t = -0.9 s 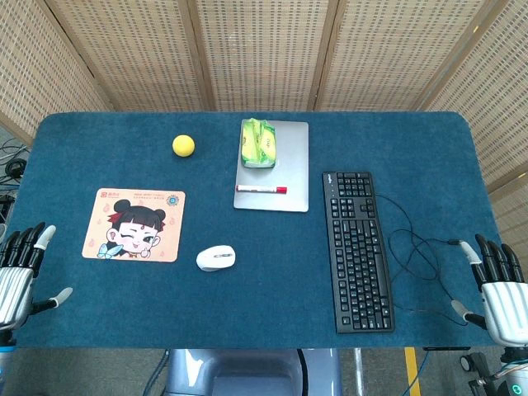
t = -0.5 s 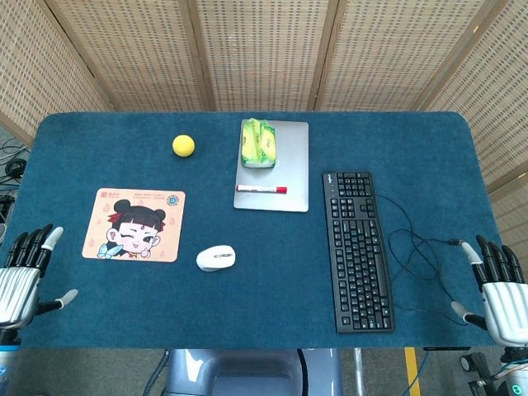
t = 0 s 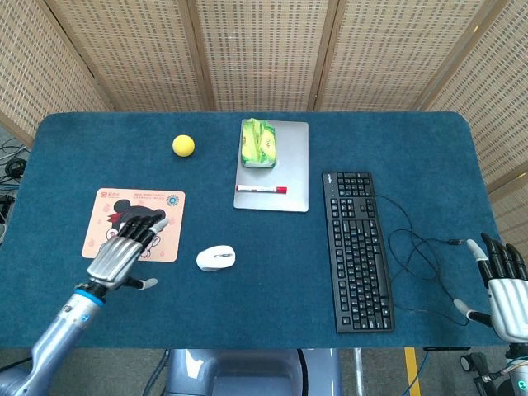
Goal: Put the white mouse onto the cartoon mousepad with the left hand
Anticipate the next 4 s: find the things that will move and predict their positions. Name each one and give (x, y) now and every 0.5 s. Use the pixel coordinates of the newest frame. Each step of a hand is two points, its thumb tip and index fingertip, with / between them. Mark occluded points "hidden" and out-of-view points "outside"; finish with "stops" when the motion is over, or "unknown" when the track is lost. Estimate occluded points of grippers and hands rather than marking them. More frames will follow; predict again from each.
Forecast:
white computer mouse: (216, 258) (216, 258) (216, 258) (215, 255) (184, 234) (151, 225) (134, 227) stops
left robot hand: (157, 280)/(167, 221) (208, 276)/(220, 221) (219, 275)/(230, 227) (217, 269)/(222, 236) (191, 245)/(188, 218) (158, 236)/(148, 211) (139, 238)/(122, 207) (143, 223)/(114, 183) (124, 211)/(96, 153)

